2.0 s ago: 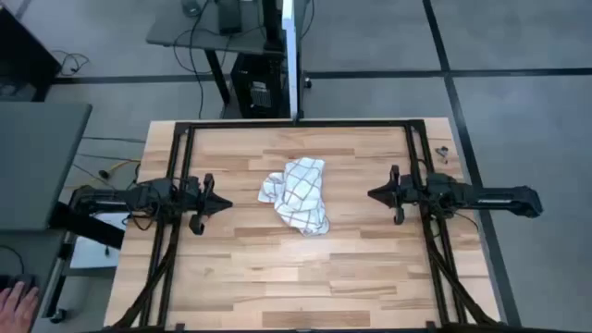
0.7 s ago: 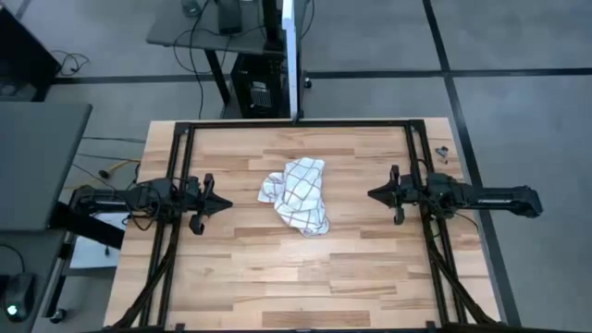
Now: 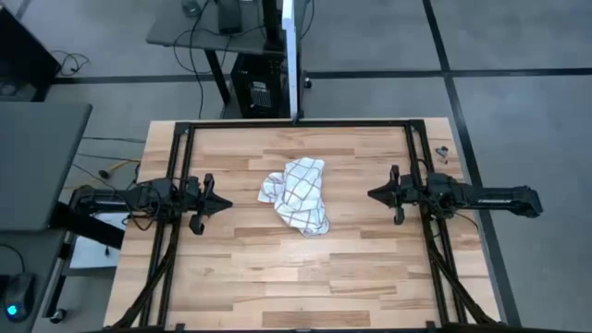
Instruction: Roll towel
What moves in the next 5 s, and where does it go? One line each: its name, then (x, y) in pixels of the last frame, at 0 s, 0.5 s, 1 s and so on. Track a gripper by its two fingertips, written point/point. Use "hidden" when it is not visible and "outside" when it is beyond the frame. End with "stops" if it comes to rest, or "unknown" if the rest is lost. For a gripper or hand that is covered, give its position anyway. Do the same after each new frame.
white checkered towel: (299, 195) (299, 195) (299, 195) (299, 195) (299, 195) (295, 195) (289, 193) (283, 192) (287, 195) (287, 196) (290, 191)
robot's left gripper: (233, 206)/(233, 206) (232, 206)/(232, 206) (229, 162)/(229, 162) (259, 191)/(259, 193) (270, 180)/(270, 191) (271, 187)/(271, 188) (272, 175)/(272, 175) (284, 166)/(284, 166) (295, 178)/(295, 178) (290, 183)/(290, 183) (268, 165)/(268, 165)
robot's right gripper: (367, 194)/(367, 192) (367, 194)/(367, 192) (367, 193)/(367, 192) (367, 193)/(367, 192) (367, 193)/(367, 192) (367, 193)/(367, 192) (368, 188)/(368, 187) (370, 172)/(369, 171) (315, 178)/(318, 169) (286, 193)/(285, 183) (309, 175)/(309, 175)

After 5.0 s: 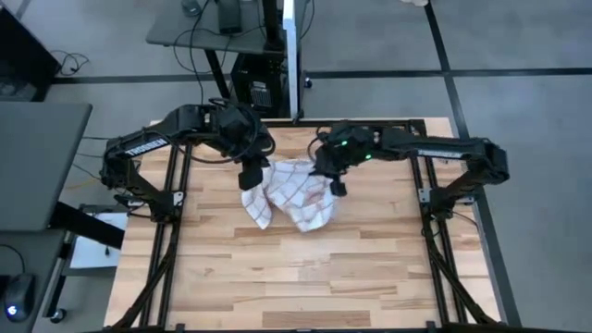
white checkered towel: (290, 191) (303, 193) (317, 195) (327, 196) (326, 196) (326, 196) (318, 196) (312, 196) (316, 199) (316, 203) (314, 208)
robot's left gripper: (268, 165)/(268, 165) (273, 172)/(274, 179) (284, 190)/(285, 197) (292, 194)/(294, 203) (293, 197)/(295, 207) (288, 197)/(289, 200) (274, 158)/(274, 158) (253, 192)/(253, 192) (254, 197)/(254, 197) (257, 194)/(257, 194) (257, 193)/(257, 193)
robot's right gripper: (309, 175)/(309, 175) (337, 201)/(337, 201) (345, 223)/(345, 223) (345, 223)/(345, 223) (344, 218)/(344, 218) (345, 218)/(345, 218) (344, 217)/(344, 216) (339, 225)/(343, 215) (304, 245)/(308, 236) (288, 251)/(288, 250) (299, 278)/(299, 278)

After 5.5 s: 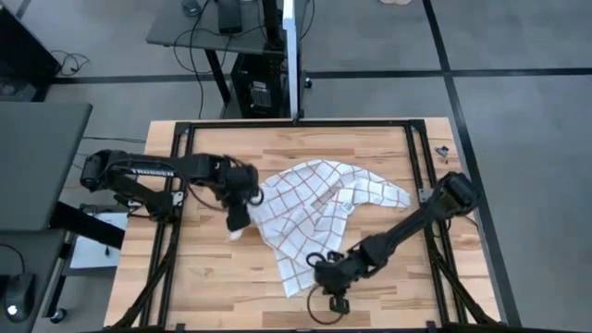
white checkered towel: (312, 214) (311, 214) (310, 214) (310, 216) (309, 220) (308, 225) (305, 235) (302, 245) (298, 243) (294, 240) (293, 239)
robot's left gripper: (246, 215)/(246, 216) (249, 226)/(251, 233) (274, 210)/(276, 215) (274, 202)/(276, 206) (277, 199)/(279, 204) (246, 222)/(247, 227) (253, 233)/(255, 237) (239, 271)/(240, 276) (266, 215)/(267, 220) (283, 167)/(285, 171) (288, 161)/(290, 170)
robot's right gripper: (323, 294)/(323, 294) (299, 272)/(299, 271) (294, 270)/(294, 270) (305, 290)/(305, 290) (322, 294)/(322, 294) (329, 250)/(329, 250) (323, 205)/(323, 205) (335, 183)/(335, 183) (323, 197)/(323, 197) (320, 245)/(320, 245) (319, 243)/(319, 243)

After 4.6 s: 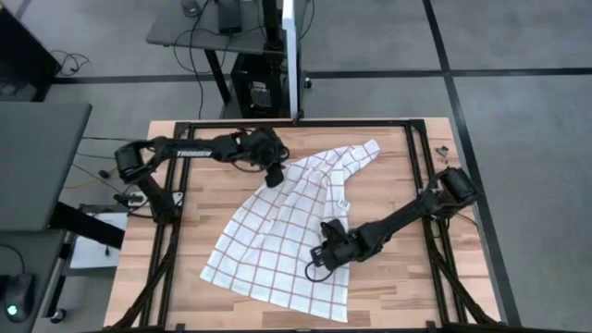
white checkered towel: (293, 240) (293, 238) (297, 239) (305, 243) (307, 246) (308, 246) (308, 246) (307, 250) (305, 255) stops
robot's left gripper: (284, 162)/(286, 167) (286, 158)/(288, 166) (270, 156)/(270, 156) (278, 158)/(278, 158) (294, 156)/(296, 163) (283, 166)/(285, 170) (285, 159)/(288, 163) (287, 156)/(290, 161) (292, 166)/(294, 172) (311, 174)/(312, 182) (305, 181)/(306, 189)
robot's right gripper: (321, 247)/(321, 247) (318, 241)/(318, 241) (331, 266)/(331, 266) (343, 270)/(343, 270) (326, 209)/(326, 209) (329, 162)/(331, 159) (336, 172)/(335, 162) (331, 184)/(331, 184) (336, 258)/(339, 253) (351, 255)/(359, 243) (355, 252)/(361, 239)

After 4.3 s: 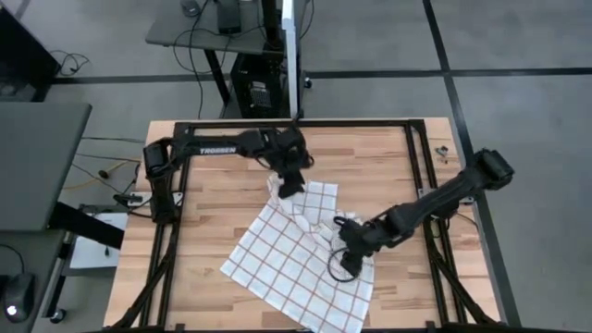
robot's left gripper: (305, 184)/(305, 191) (306, 178)/(307, 185) (303, 182)/(303, 185) (305, 152)/(305, 152) (299, 145)/(299, 145) (296, 179)/(296, 179) (294, 182)/(294, 182) stops
robot's right gripper: (342, 263)/(349, 252) (356, 253)/(362, 240) (355, 250)/(361, 237) (349, 236)/(357, 224) (340, 189)/(349, 179) (333, 185)/(337, 172) (325, 188)/(326, 176) (327, 201)/(327, 200) (337, 183)/(337, 183) (342, 176)/(344, 171) (341, 198)/(341, 189)

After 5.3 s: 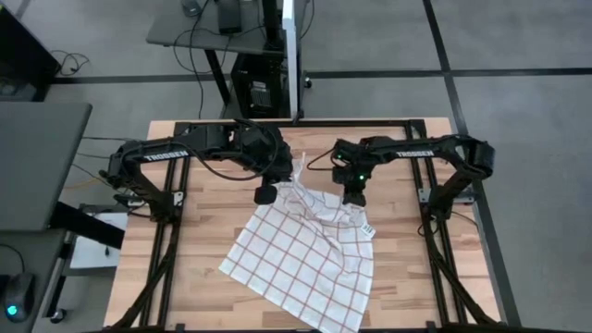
white checkered towel: (304, 255) (308, 239) (312, 222) (314, 216) (314, 216) (314, 219) (315, 226) (317, 235) stops
robot's left gripper: (291, 180)/(291, 180) (287, 153)/(287, 153) (281, 127)/(282, 129) (269, 151)/(271, 159) (284, 152)/(287, 159) (280, 143)/(283, 149) (265, 131)/(269, 135) (284, 150)/(286, 156) (270, 138)/(273, 144) (266, 114)/(269, 120) (287, 102)/(291, 109)
robot's right gripper: (343, 203)/(343, 202) (348, 146)/(348, 146) (364, 111)/(366, 110) (350, 136)/(356, 131) (328, 221)/(336, 214) (320, 254)/(330, 247) (331, 285)/(341, 276) (328, 278)/(337, 269) (330, 286)/(340, 278) (340, 284)/(349, 274) (350, 255)/(354, 240)

